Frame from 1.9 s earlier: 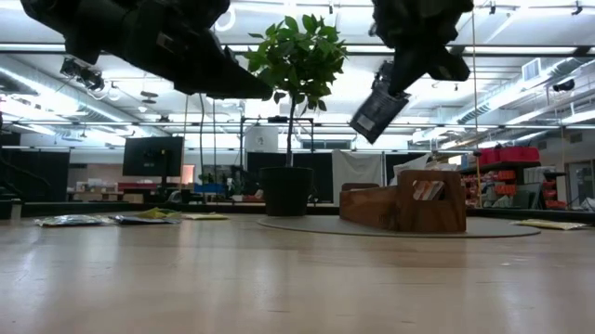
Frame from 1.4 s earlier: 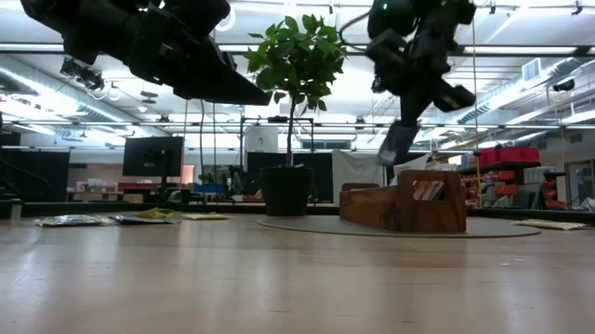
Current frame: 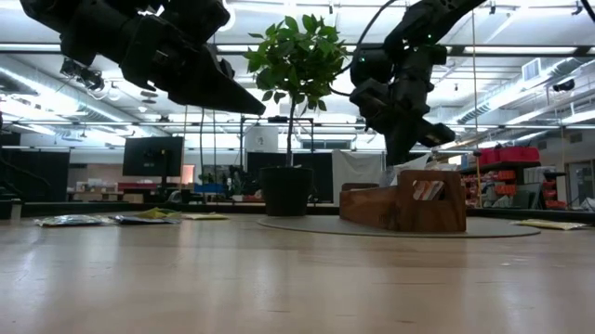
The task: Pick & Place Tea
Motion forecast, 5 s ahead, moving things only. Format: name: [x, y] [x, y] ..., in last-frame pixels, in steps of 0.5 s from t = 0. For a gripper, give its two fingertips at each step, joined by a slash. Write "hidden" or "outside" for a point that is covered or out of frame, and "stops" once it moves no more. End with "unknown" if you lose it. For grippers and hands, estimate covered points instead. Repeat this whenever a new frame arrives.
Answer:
dark patterned tea packet: [144, 220] [144, 220] [144, 220] [144, 220] [144, 220] [144, 220] [144, 220] [144, 220] [146, 220] [153, 219] [167, 215]
robot's left gripper: [265, 112]/[262, 111] [271, 100]/[268, 98] [283, 58]/[281, 54] [248, 52]/[245, 48] [193, 97]/[192, 93] [181, 116]/[180, 113] [166, 149]/[164, 146] [154, 174]/[148, 169] [139, 220]/[129, 222] [143, 233]/[139, 236] [156, 223]/[156, 224]
robot's right gripper: [392, 163]/[395, 165] [389, 153]/[396, 159] [328, 68]/[328, 72] [368, 60]/[365, 64] [391, 76]/[388, 79] [420, 50]/[416, 54] [420, 82]/[418, 86] [414, 92]/[411, 96] stops

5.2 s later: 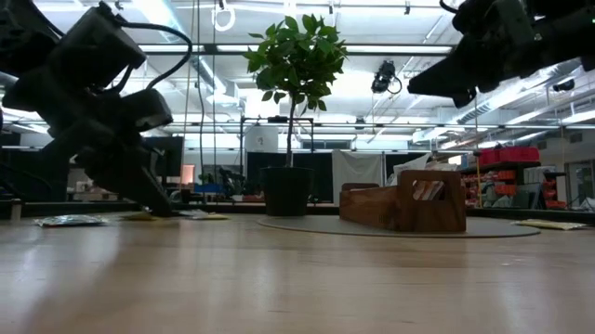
dark patterned tea packet: [175, 212] [219, 170] [237, 144] [249, 124] [255, 114] [256, 109] [270, 114] [305, 133] [357, 139] [386, 152] [390, 168]
robot's left gripper: [168, 212]/[168, 212] [208, 170]/[208, 170] [230, 143]/[230, 143] [247, 117]/[247, 117] [249, 113]/[249, 113] [251, 110]/[251, 110] [256, 99]/[256, 99] [258, 99]/[254, 100] [242, 134]/[241, 135] stops
robot's right gripper: [410, 84]/[408, 89] [402, 69]/[401, 79] [383, 67]/[383, 97] [325, 66]/[332, 94] [279, 84]/[289, 108] [277, 92]/[283, 106] [280, 100]/[282, 103] [306, 117]/[306, 117] [364, 115]/[364, 115] [393, 133]/[393, 133] [395, 152]/[395, 152]

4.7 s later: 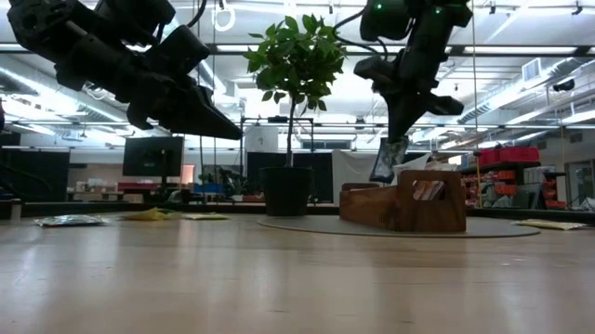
dark patterned tea packet: [389, 161] [391, 173] [395, 187] hidden hidden hidden hidden hidden hidden hidden hidden
robot's left gripper: [242, 136]/[241, 137] [242, 136]/[240, 137] [242, 137]/[240, 138] [239, 141]/[239, 143] [241, 148]/[240, 146] stops
robot's right gripper: [392, 141]/[392, 141] [395, 156]/[395, 156] [392, 167]/[399, 170] [382, 162]/[398, 168] [346, 111]/[350, 121] [403, 72]/[403, 84] [498, 141]/[506, 148] [531, 188]/[540, 186] [543, 223]/[548, 217] [547, 228]/[551, 222] [558, 223]/[558, 223]

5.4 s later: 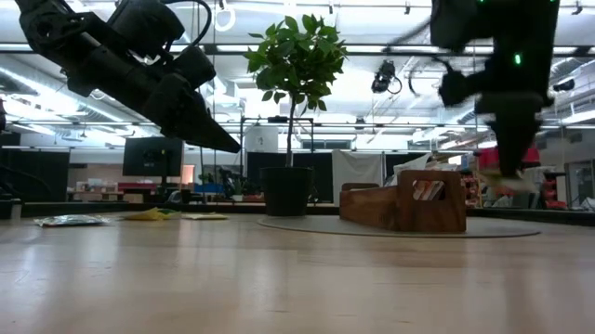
green and yellow tea packet: [506, 182] [419, 84] [374, 60] [328, 35] [311, 33] [312, 47] [314, 61] [316, 60] [320, 61] [324, 64] [335, 81]
robot's left gripper: [239, 151]/[238, 149] [246, 140]/[244, 136] [264, 80]/[258, 70] [277, 72]/[271, 60] [301, 56]/[293, 42] [298, 49]/[297, 47] [296, 72]/[296, 72] [297, 76]/[297, 76] [300, 65]/[300, 65] [301, 63]/[301, 63] [297, 87]/[296, 85]
robot's right gripper: [511, 177]/[511, 177] [430, 74]/[430, 74] outside outside [329, 8]/[329, 8] [331, 12]/[331, 12] [355, 50]/[352, 61] [350, 46]/[351, 63] [336, 32]/[337, 50] [335, 46]/[335, 47] [351, 71]/[351, 72]

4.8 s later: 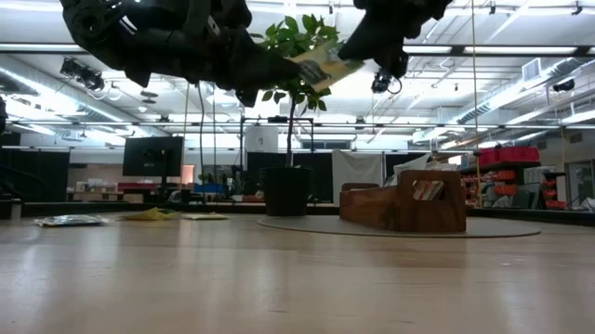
green and yellow tea packet: [326, 65] [357, 113] [377, 138] [383, 170] [388, 188] [387, 191] hidden hidden hidden hidden hidden
robot's left gripper: [300, 71]/[299, 70] [287, 122]/[287, 121] [286, 126]/[286, 125] [283, 131]/[283, 131] [283, 131]/[283, 131] [282, 134]/[282, 133] [281, 135]/[281, 134] [282, 132]/[283, 132] [245, 115]/[245, 114] [211, 174]/[213, 174] [209, 205]/[214, 209]
robot's right gripper: [342, 57]/[342, 58] [368, 101]/[368, 101] [386, 128]/[386, 128] [390, 155]/[390, 155] [391, 178]/[392, 178] [387, 177]/[394, 180] [379, 163]/[394, 173] [362, 100]/[369, 107] [347, 83]/[347, 90] [352, 98]/[353, 103] [351, 98]/[351, 103]

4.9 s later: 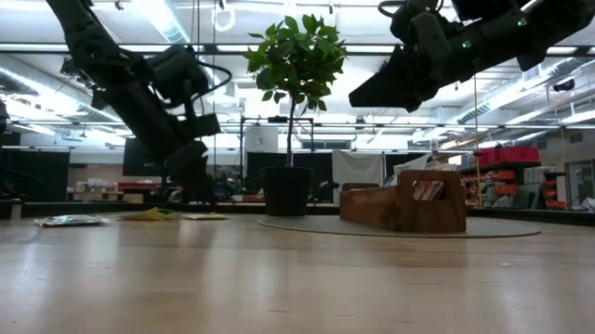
yellow tea packet: [205, 217] [205, 217] [223, 200] [245, 165] [273, 117] [292, 94] [301, 91] [305, 93] [322, 107] [352, 127] [372, 146]
robot's left gripper: [209, 200]/[215, 203] [204, 219]/[208, 223] [211, 217]/[212, 217] [241, 174]/[241, 175] [266, 116]/[266, 116] [288, 109]/[288, 110] [300, 94]/[300, 95] [301, 96]/[301, 97] [296, 107]/[297, 111] [268, 128]/[270, 129] [254, 126]/[260, 128]
robot's right gripper: [351, 99]/[351, 103] [351, 101]/[351, 105] [351, 102]/[352, 106] [342, 80]/[342, 92] [337, 60]/[339, 82] [313, 63]/[318, 91] [313, 70]/[318, 96] [310, 86]/[313, 101] [322, 106]/[322, 107] [350, 117]/[350, 117] [388, 128]/[388, 128]

